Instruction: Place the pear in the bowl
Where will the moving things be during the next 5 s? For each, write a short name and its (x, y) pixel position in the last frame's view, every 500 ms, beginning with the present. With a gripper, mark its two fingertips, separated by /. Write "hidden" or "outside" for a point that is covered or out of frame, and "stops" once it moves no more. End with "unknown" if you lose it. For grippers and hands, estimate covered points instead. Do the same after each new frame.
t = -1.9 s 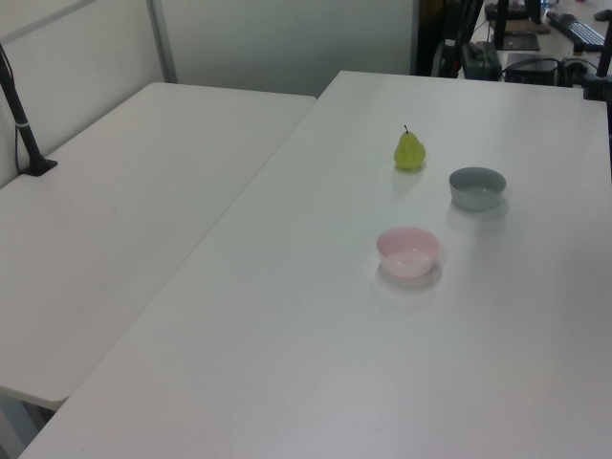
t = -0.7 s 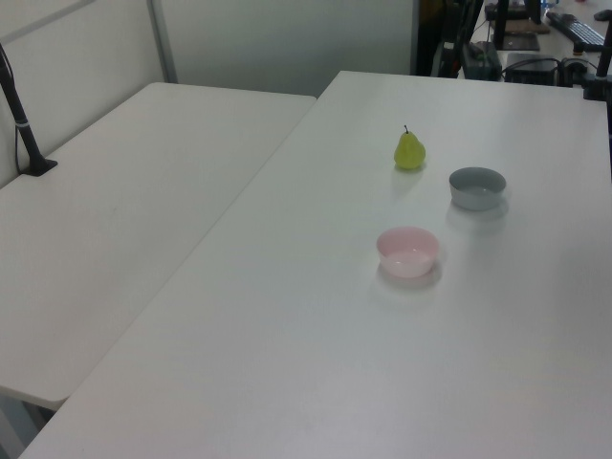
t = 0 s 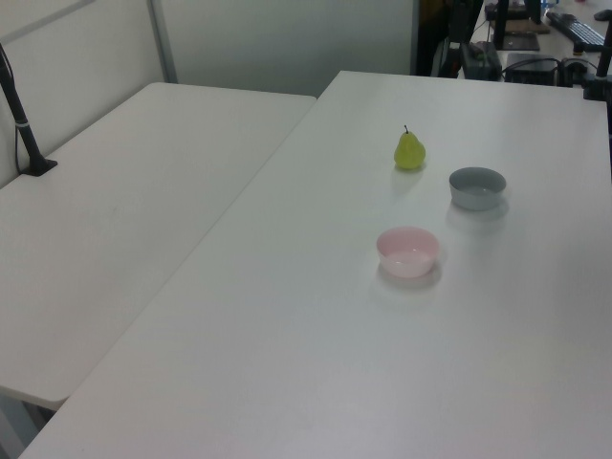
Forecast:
green pear: (409, 151) (409, 151) (409, 151) (409, 151) (409, 151) (409, 151) (409, 151) (409, 150) (407, 149) (405, 145) (412, 131)
gripper: (454, 46)/(452, 61) (456, 46)/(460, 62) (447, 54)/(451, 71) (436, 71)/(439, 89) (424, 96)/(426, 115) (418, 110)/(420, 130) (412, 126)/(414, 146) (409, 137)/(411, 152) (409, 137)/(410, 151) (409, 132)/(411, 142) (415, 119)/(416, 130)

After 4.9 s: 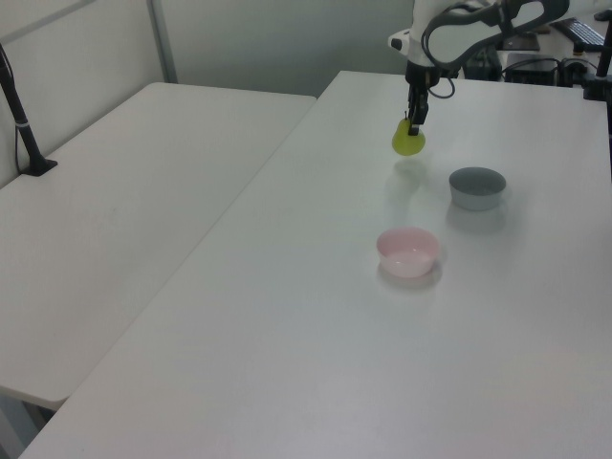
green pear: (408, 138) (426, 106) (432, 95) (423, 111) (416, 150) (411, 199) (405, 230) (402, 246) stops
gripper: (411, 124)/(413, 134) (428, 93)/(430, 102) (439, 78)/(439, 86) (425, 91)/(424, 99) (422, 131)/(419, 139) (415, 184)/(414, 194) (407, 216)/(406, 227) (405, 231)/(404, 243) (404, 214)/(401, 237) (413, 158)/(406, 177) (438, 90)/(425, 105)

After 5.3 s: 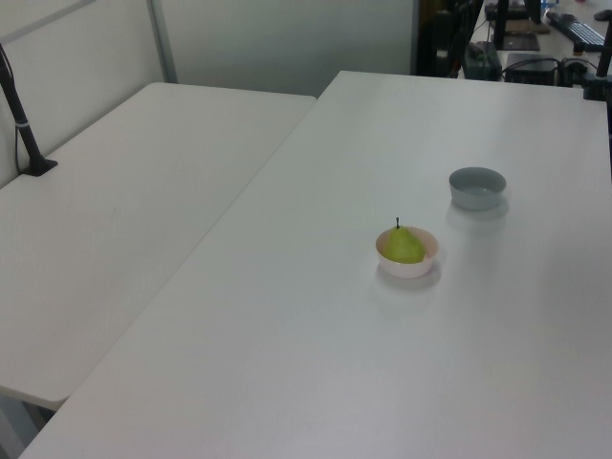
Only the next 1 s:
gripper: (460, 55)/(444, 68) (464, 33)/(455, 46) (460, 33)/(454, 46)

